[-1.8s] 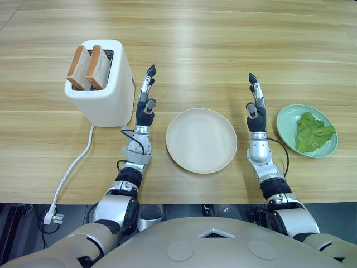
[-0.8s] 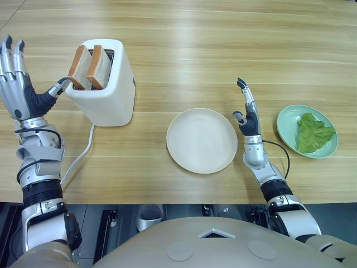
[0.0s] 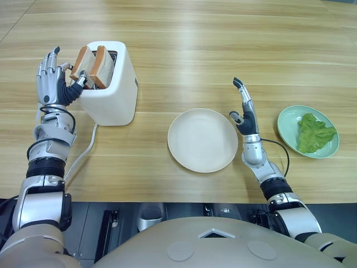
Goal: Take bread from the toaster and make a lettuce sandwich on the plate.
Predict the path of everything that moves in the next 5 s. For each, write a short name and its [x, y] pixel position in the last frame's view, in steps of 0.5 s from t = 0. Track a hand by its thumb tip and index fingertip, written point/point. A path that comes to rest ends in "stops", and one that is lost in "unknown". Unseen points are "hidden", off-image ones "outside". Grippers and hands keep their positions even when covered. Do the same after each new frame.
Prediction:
bread slice: [84, 69] [58, 46] [71, 48] [204, 132] [203, 138] [202, 144] stops
green lettuce leaf: [313, 133] [313, 133] [314, 133] [317, 134] [315, 131] [312, 129] [306, 120] [286, 110] [244, 112] [204, 131] [195, 135]
left robot hand: [83, 73]/[73, 68] [44, 46]/[42, 48] [49, 44]/[51, 49] [190, 125]/[187, 112] [188, 132]/[186, 110] [187, 138]/[186, 107] [171, 128]/[164, 91] [155, 117]/[142, 77] [137, 107]/[115, 65] [107, 86]/[65, 46] [100, 79]/[67, 50]
right robot hand: [231, 114]/[235, 79] [235, 110]/[239, 75] [248, 107]/[258, 71] [294, 108]/[318, 75] [300, 121]/[322, 100] [306, 134]/[327, 125] [307, 128]/[319, 120] [292, 118]/[296, 108] [253, 120]/[255, 109] [216, 136]/[217, 128] [212, 143]/[214, 124]

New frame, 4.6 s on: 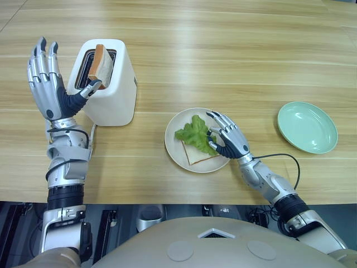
bread slice: [202, 145] [202, 145] [202, 145] [202, 145] [202, 145] [202, 145] [202, 145] [199, 150] [200, 154] stops
bread slice: [100, 69] [100, 68] [100, 66] [133, 84] [189, 114] [204, 136] [200, 136] [195, 141] [195, 146] stops
green lettuce leaf: [196, 135] [195, 136] [194, 136] [194, 136] [194, 136] [194, 136] [194, 136] hidden [189, 141] stops
beige plate: [200, 141] [200, 141] [200, 141] [200, 141] [200, 141] [200, 141] [200, 141] [198, 144] [197, 149] stops
left robot hand: [100, 82]/[55, 42] [100, 78]/[69, 52] [99, 74]/[84, 61] [127, 82]/[120, 74] [175, 98]/[171, 88] [194, 118]/[189, 112] [189, 119]/[184, 114] [187, 126]/[182, 121] [171, 114]/[158, 82] [168, 137]/[166, 109] [168, 213]/[175, 205]
right robot hand: [209, 139]/[209, 131] [213, 144]/[215, 122] [217, 149]/[221, 113] [222, 150]/[229, 105] [229, 150]/[238, 99] [215, 167]/[211, 117] [205, 176]/[196, 133] [203, 180]/[192, 145] [204, 183]/[191, 149] [218, 151]/[215, 118] [235, 207]/[228, 199]

